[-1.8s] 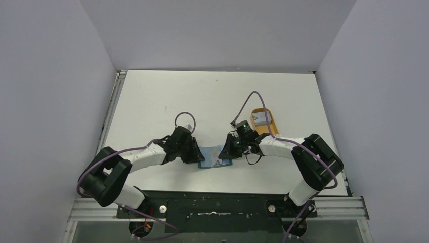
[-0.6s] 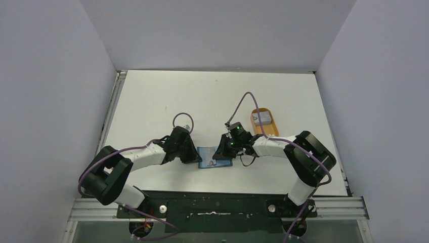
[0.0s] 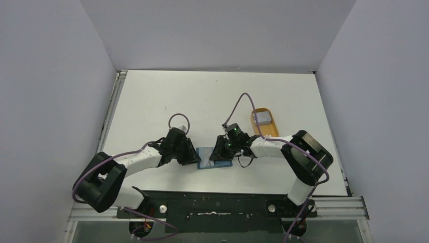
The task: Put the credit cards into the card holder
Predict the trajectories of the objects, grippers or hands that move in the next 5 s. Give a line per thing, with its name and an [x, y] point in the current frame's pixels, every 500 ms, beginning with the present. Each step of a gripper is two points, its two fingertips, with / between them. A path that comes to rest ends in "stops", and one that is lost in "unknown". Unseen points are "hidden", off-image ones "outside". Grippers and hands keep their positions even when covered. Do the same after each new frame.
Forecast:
robot's left gripper: [196, 161]/[200, 159] [194, 162]/[197, 161] [198, 161]/[199, 160] [200, 160]/[201, 160] [200, 160]/[202, 159] [197, 160]/[201, 158] [194, 157]/[199, 154] [193, 157]/[202, 153] [190, 158]/[201, 153] [185, 157]/[196, 152] [180, 157]/[192, 152]
robot's right gripper: [210, 159]/[213, 160] [208, 158]/[213, 159] [206, 157]/[214, 159] [205, 158]/[215, 159] [205, 160]/[215, 159] [207, 157]/[221, 156] [212, 148]/[226, 147] [233, 152]/[246, 152] [225, 158]/[237, 159] [236, 136]/[250, 140] [264, 117]/[274, 130]

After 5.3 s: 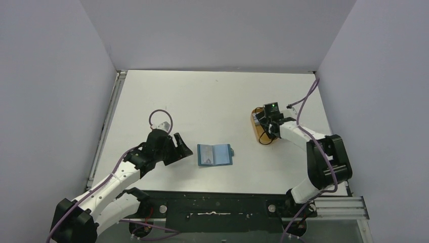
robot's right gripper: [260, 118]/[267, 130] [259, 115]/[265, 127] [260, 118]/[264, 125] [262, 121]/[264, 126] [262, 121]/[264, 123] [264, 117]/[265, 119] [264, 117]/[265, 119] [261, 119]/[262, 120] [259, 122]/[260, 123] [261, 117]/[261, 118] [264, 117]/[265, 118]

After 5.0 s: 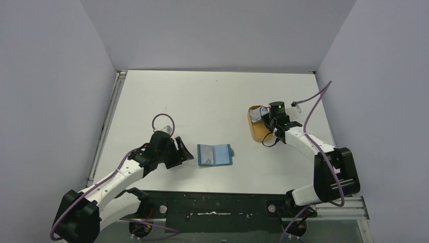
silver credit card: [259, 113] [253, 110] [231, 125] [222, 137] [217, 139] [217, 138] [217, 137] [217, 136] [234, 133] [242, 150] [231, 157]
robot's left gripper: [182, 162]/[192, 157] [180, 154]/[191, 149] [193, 138]/[202, 136] [209, 131]/[210, 133] [216, 137]/[216, 138] [218, 137]/[217, 137] [217, 134]/[217, 135] [217, 134]/[217, 134] [206, 135]/[210, 137] [200, 156]/[214, 157] [204, 153]/[213, 153]
robot's right gripper: [264, 117]/[264, 118] [255, 104]/[256, 105] [237, 134]/[237, 134] [227, 140]/[228, 140] [224, 141]/[225, 141] [222, 141]/[224, 139] [219, 138]/[219, 138] [219, 136]/[220, 135] [230, 132]/[231, 131] [243, 150]/[244, 150] [231, 156]/[233, 156]

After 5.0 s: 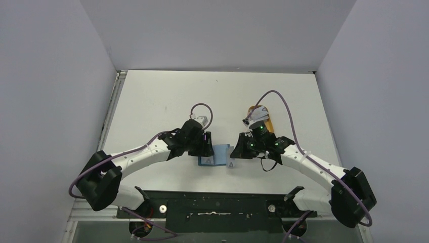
robot's left gripper: [203, 153]/[213, 153] [213, 143]/[226, 145] [207, 151]/[220, 153] [209, 151]/[215, 152] stops

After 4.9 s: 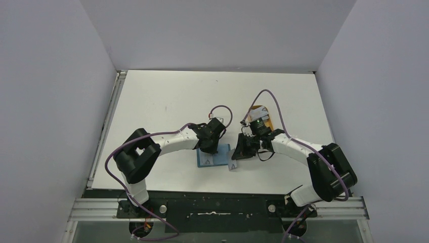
silver credit card: [233, 160] [228, 160] [223, 160] [221, 161] [220, 161] [219, 162] [213, 158] [212, 155] stops
robot's left gripper: [212, 152]/[213, 152] [210, 152]/[215, 153] [204, 148]/[217, 151] [200, 149]/[214, 149] [205, 148]/[217, 146] [198, 153]/[201, 152] [190, 155]/[197, 154] [189, 156]/[195, 155] [192, 155]/[197, 155] [190, 156]/[195, 156] [188, 159]/[190, 159]
robot's right gripper: [232, 158]/[234, 158] [225, 160]/[226, 160] [222, 159]/[223, 159] [219, 160]/[220, 160] [215, 158]/[216, 159] [218, 160]/[219, 160] [212, 154]/[213, 154] stops

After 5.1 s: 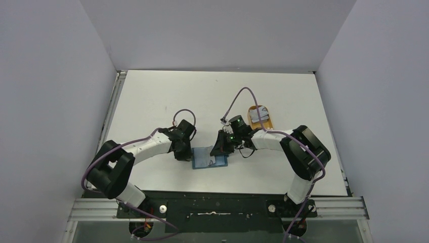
robot's left gripper: [188, 160]/[189, 159] [191, 159]/[192, 159] [192, 159]/[193, 158] [193, 158]/[194, 158] [193, 158]/[194, 158] [192, 160]/[194, 159] [197, 159]/[198, 158] [197, 159]/[198, 159] [197, 159]/[198, 159] [198, 159]/[199, 159] [194, 160]/[201, 157]

